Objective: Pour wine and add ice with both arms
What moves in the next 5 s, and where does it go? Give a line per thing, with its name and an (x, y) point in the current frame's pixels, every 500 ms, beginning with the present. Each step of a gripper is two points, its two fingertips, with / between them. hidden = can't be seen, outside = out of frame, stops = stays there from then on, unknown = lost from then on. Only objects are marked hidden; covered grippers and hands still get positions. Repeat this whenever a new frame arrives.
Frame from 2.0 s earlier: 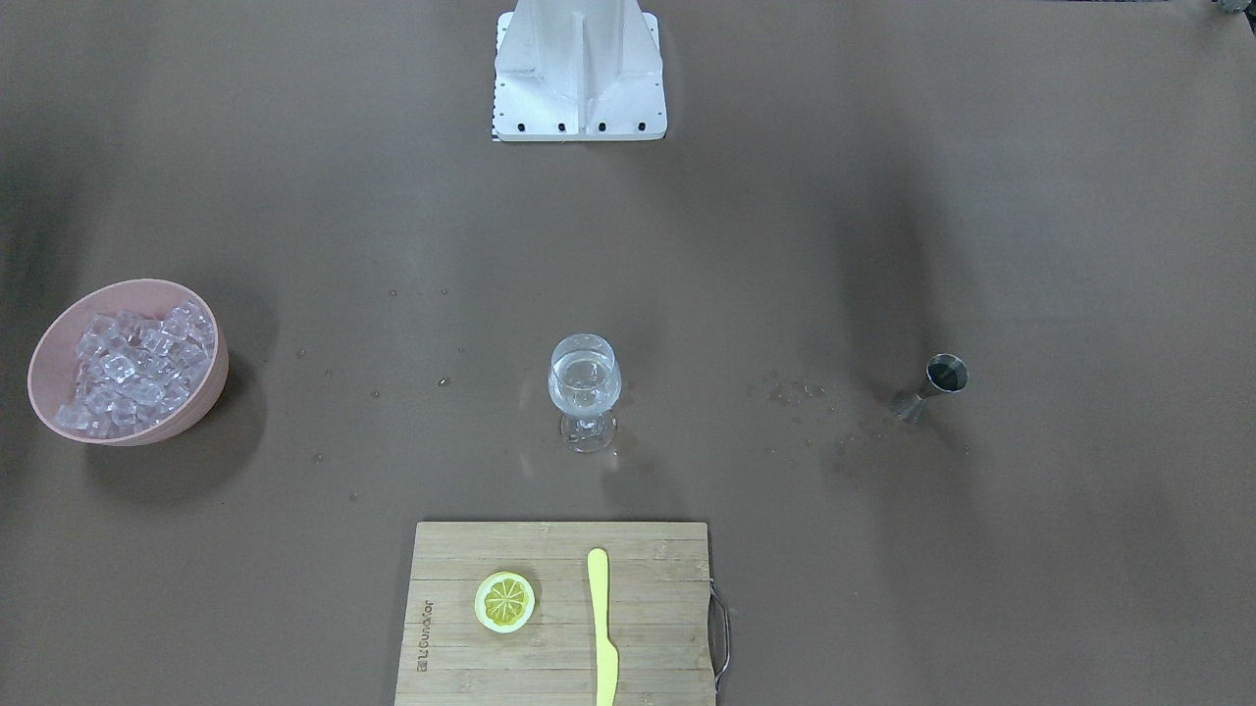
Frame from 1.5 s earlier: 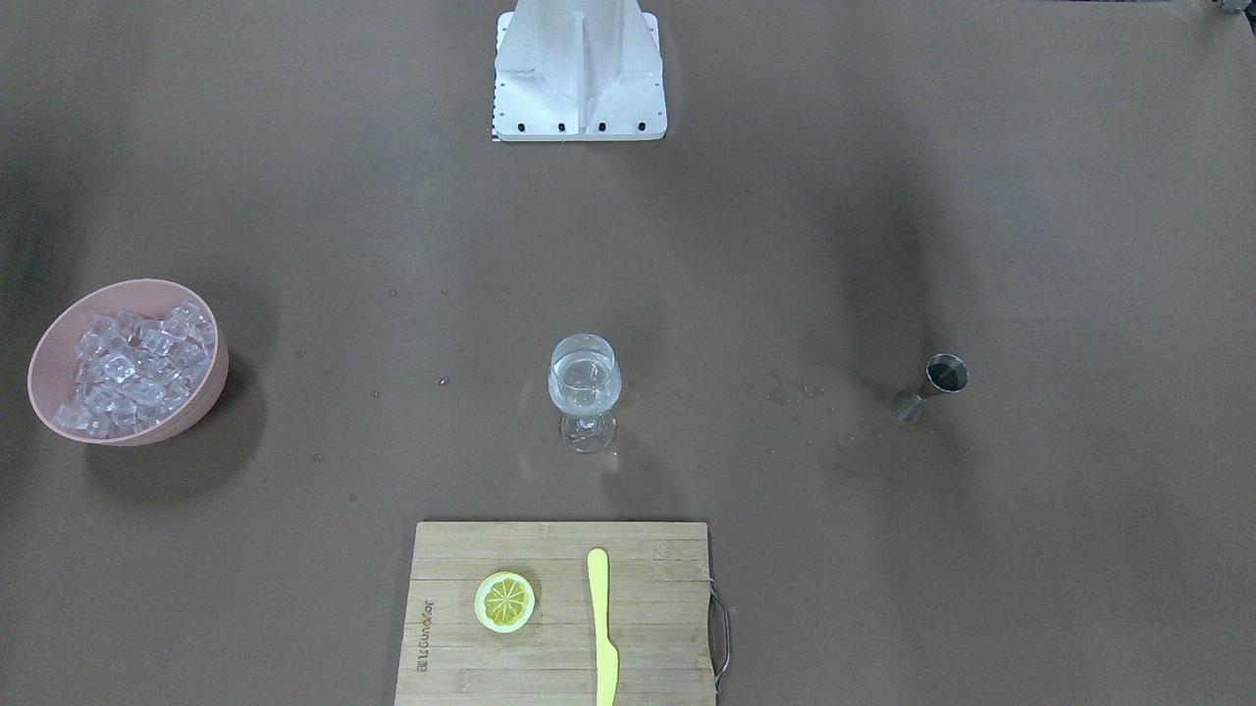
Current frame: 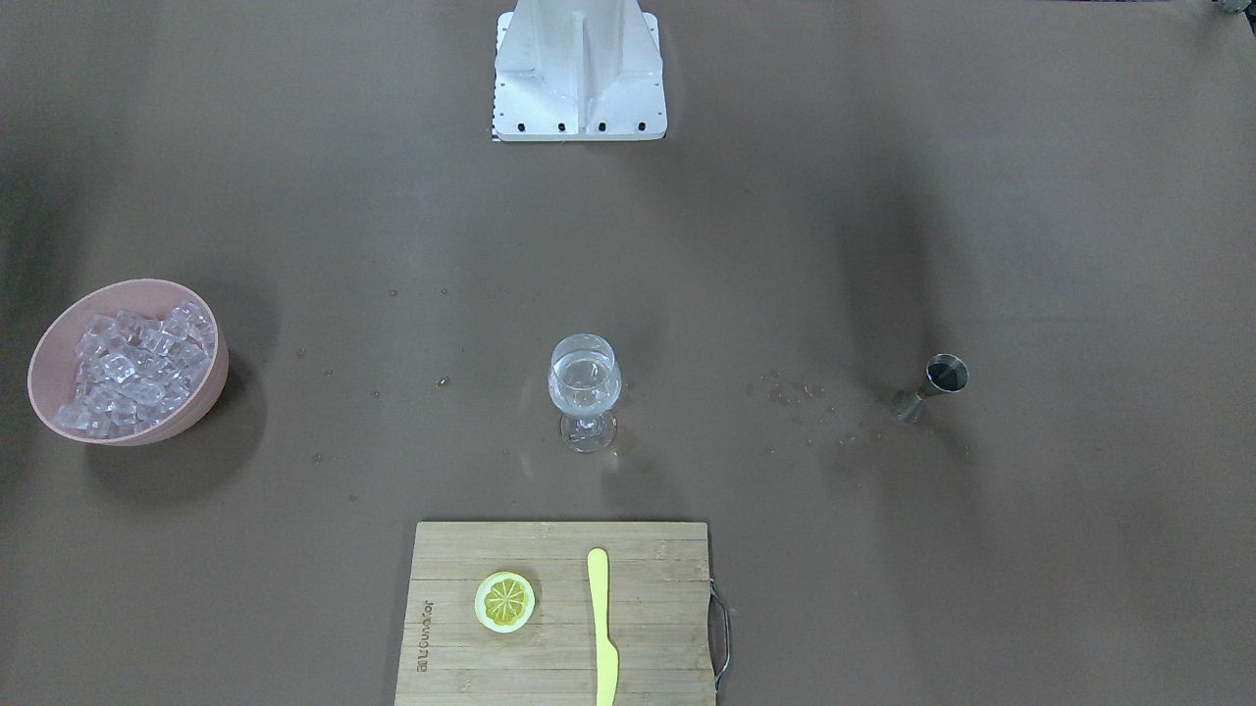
robot's left gripper: outside outside outside outside (1159, 243)/(1090, 260) (1004, 257)/(941, 282) (934, 271)/(874, 296) (927, 295)/(872, 325) (926, 322)/(873, 355) (944, 340)/(891, 377) (954, 367)/(904, 407)

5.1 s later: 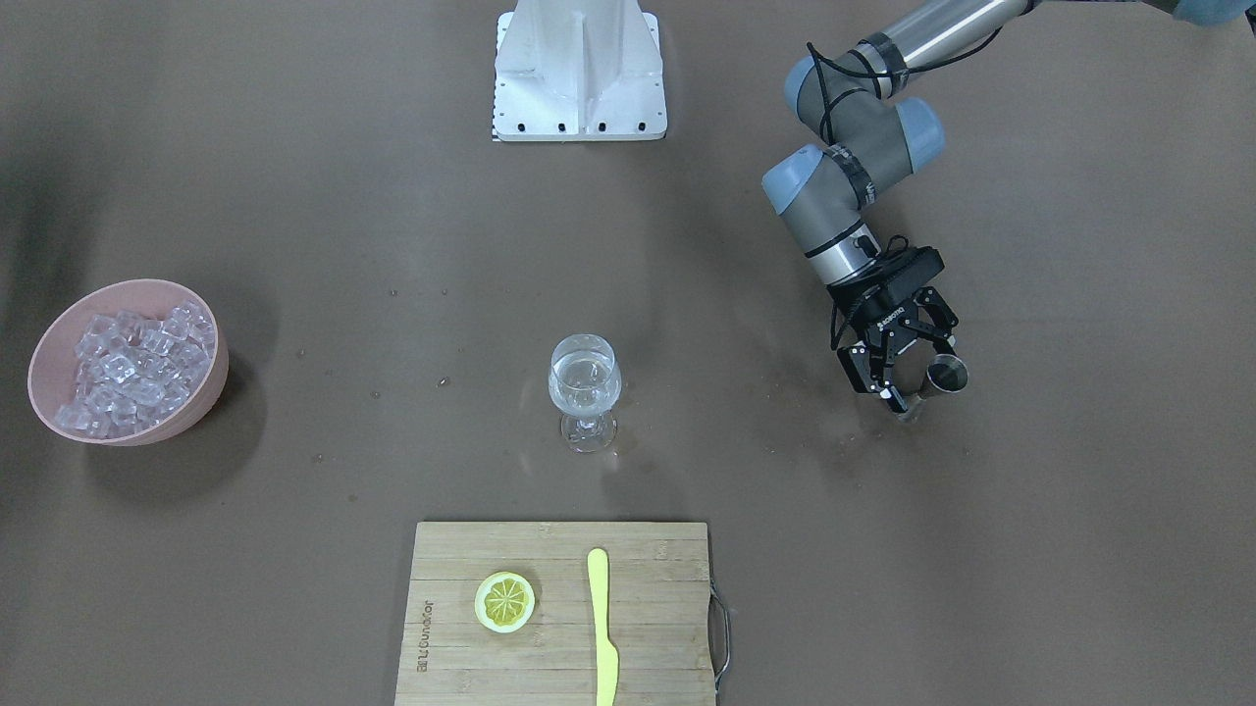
steel jigger: (932, 386) (932, 386) (934, 385) (955, 376) (975, 366) (885, 334) (783, 300) (689, 271) (637, 262) (622, 272) (608, 282)
robot's left gripper: (955, 369)/(905, 410) (965, 380)/(919, 421) (955, 402)/(939, 416) (1006, 400)/(993, 413) (1000, 404)/(982, 413) (920, 388)/(893, 391) (799, 364)/(769, 360) (686, 324)/(662, 314) (642, 303)/(621, 293) (638, 301)/(617, 292) (616, 315)/(595, 306)

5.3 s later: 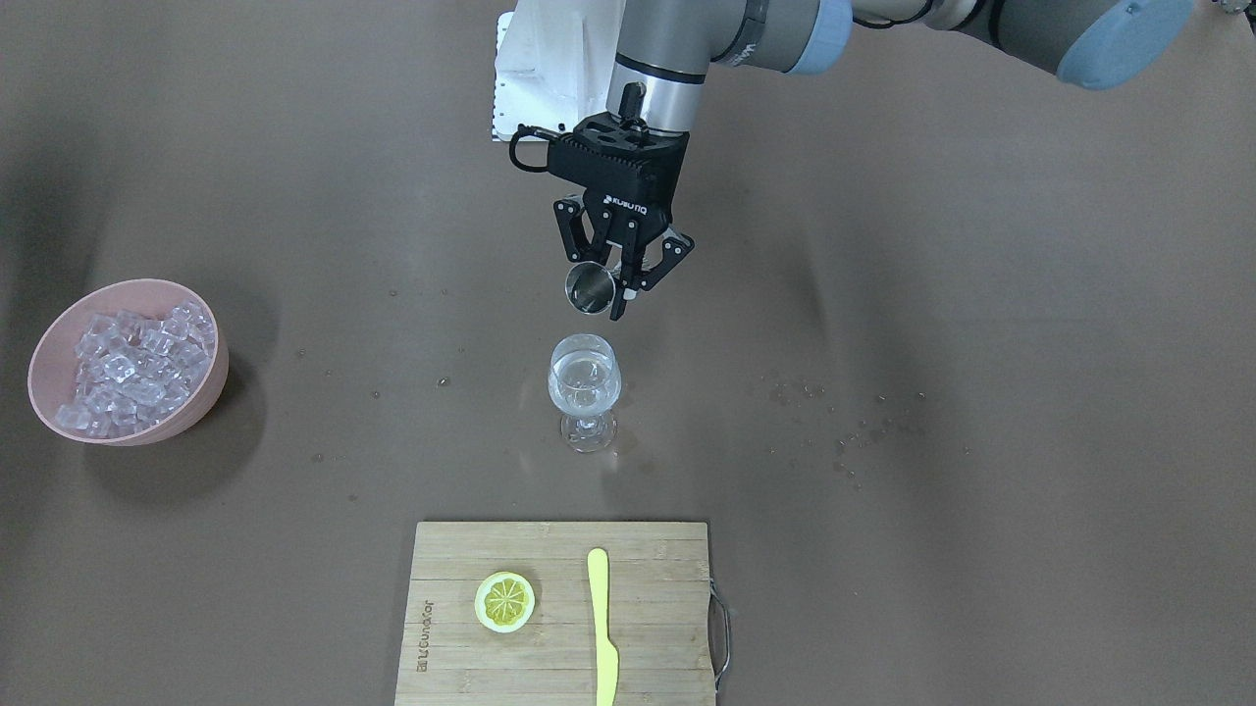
steel jigger: (599, 288) (616, 290) (627, 284) (634, 275) (641, 266) (647, 264) (653, 263) (666, 265) (721, 279) (859, 328) (983, 370)
robot's left gripper: (618, 324)/(597, 316) (639, 321)/(618, 314) (660, 316)/(640, 309) (668, 298)/(650, 291) (664, 291)/(647, 284) (686, 301)/(671, 294) (693, 303)/(677, 297) (693, 298)/(674, 293) (744, 311)/(718, 309) (867, 376)/(839, 377) (989, 409)/(964, 412)

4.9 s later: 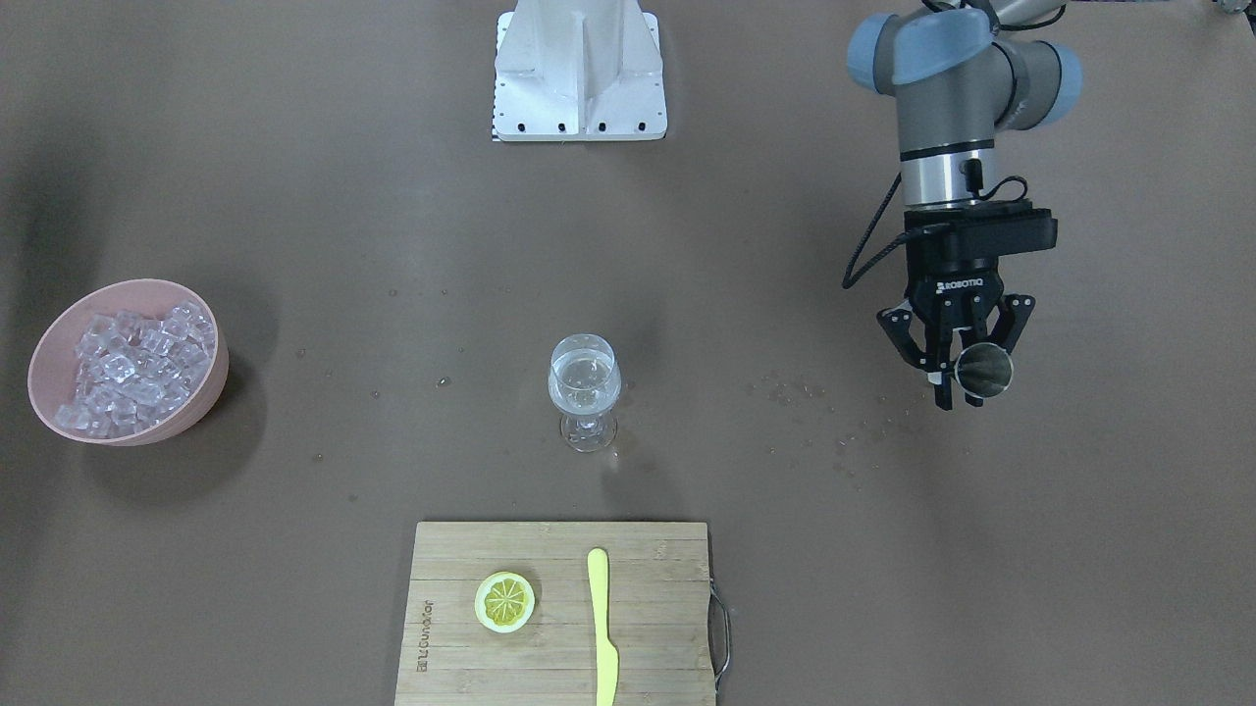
steel jigger: (973, 369) (1028, 378) (1083, 387) (1120, 394) (1108, 392) (1080, 389) (1022, 385) (987, 384) (983, 388) stops
robot's left gripper: (972, 406)/(946, 409) (1063, 426)/(1041, 430) (1113, 430)/(1093, 434) (1147, 427)/(1127, 432) (1146, 424)/(1128, 429) (1050, 413)/(1032, 418) (1010, 412)/(991, 417) (1009, 412)/(990, 417) (1026, 403)/(975, 415) (1031, 395)/(964, 411) (1038, 386)/(970, 401)
robot's right gripper: outside outside outside (45, 288)/outside (62, 286)/outside stops

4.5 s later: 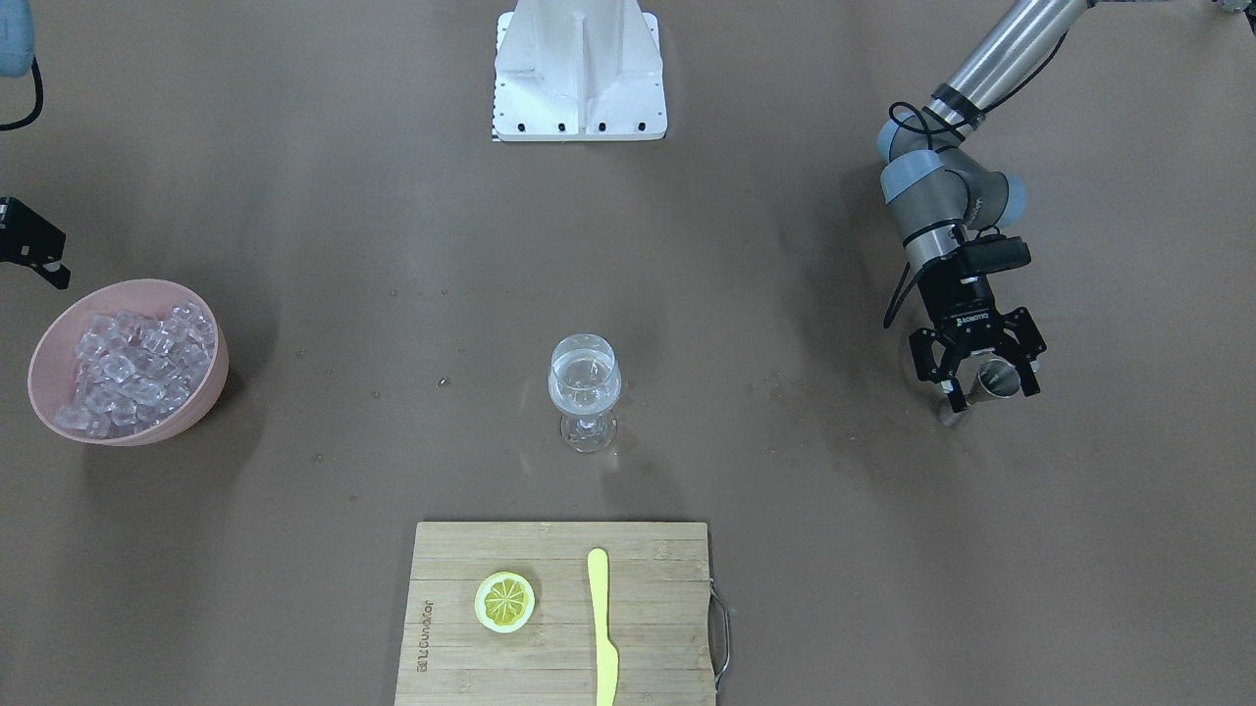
robot's left gripper: (1031, 395)/(964, 411) (1038, 386)/(971, 400) (1050, 370)/(982, 383) (1038, 358)/(969, 368) (1043, 295)/(966, 305) (1087, 293)/(998, 305) (1174, 318)/(1072, 325) (1228, 323)/(1121, 329) (1239, 322)/(1131, 329) stops
robot's right gripper: (61, 281)/outside (60, 281)/outside (57, 283)/outside (54, 285)/outside (60, 284)/outside (76, 285)/outside (124, 295)/(31, 313) (181, 354)/(95, 381) (168, 360)/(82, 388) (151, 352)/(69, 377) (138, 358)/(96, 370)

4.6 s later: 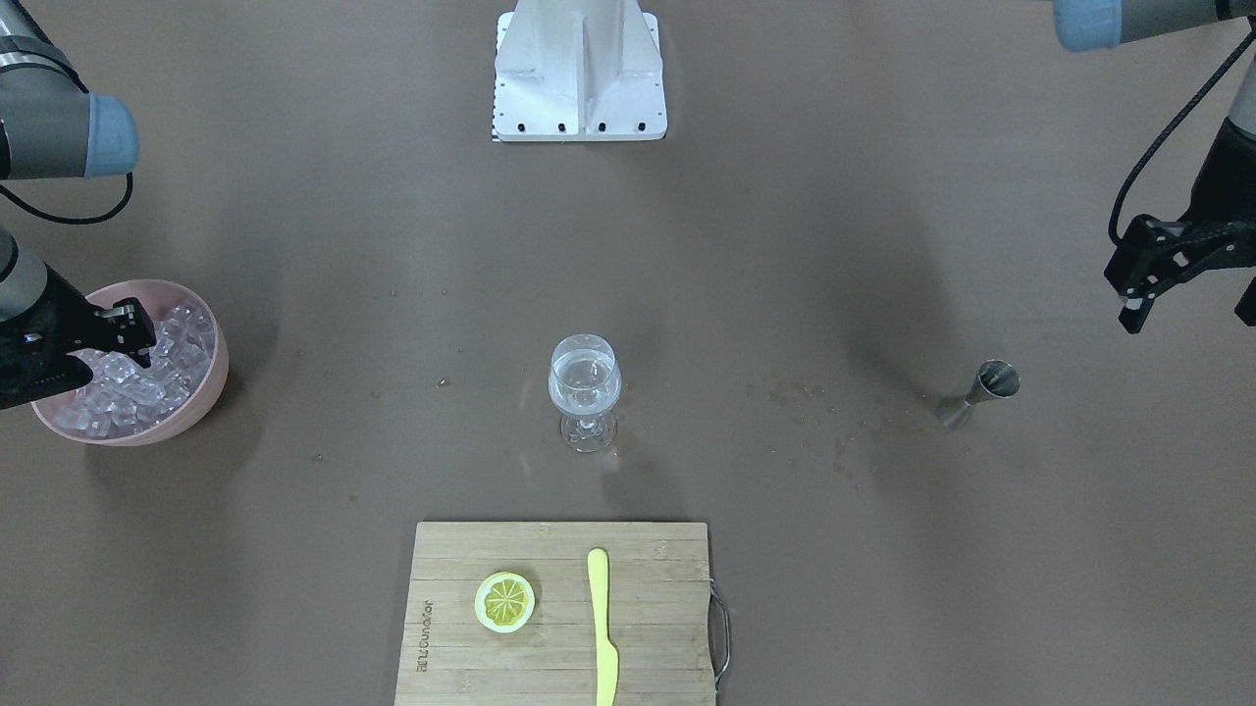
clear ice cube: (116, 369) (116, 369) (116, 369) (116, 369) (116, 369) (116, 369) (144, 369) (196, 370) (284, 375) (395, 380) (515, 377)
robot's left gripper: (1240, 321)/(1130, 328) (1247, 320)/(1137, 327) (1247, 321)/(1137, 328) (1247, 322)/(1137, 329) (1246, 321)/(1136, 328) (1244, 320)/(1135, 326) (1252, 318)/(1141, 324) outside/(1167, 322) outside/(1251, 318) outside outside
robot's right gripper: (148, 352)/(73, 374) (138, 358)/(97, 370) (139, 357)/(93, 370) (145, 354)/(99, 367) (143, 353)/(98, 365) (134, 356)/(106, 364) (130, 360)/(98, 367) (199, 355)/(166, 364) (312, 361)/(283, 370) (425, 367)/(395, 375) (537, 364)/(508, 373)

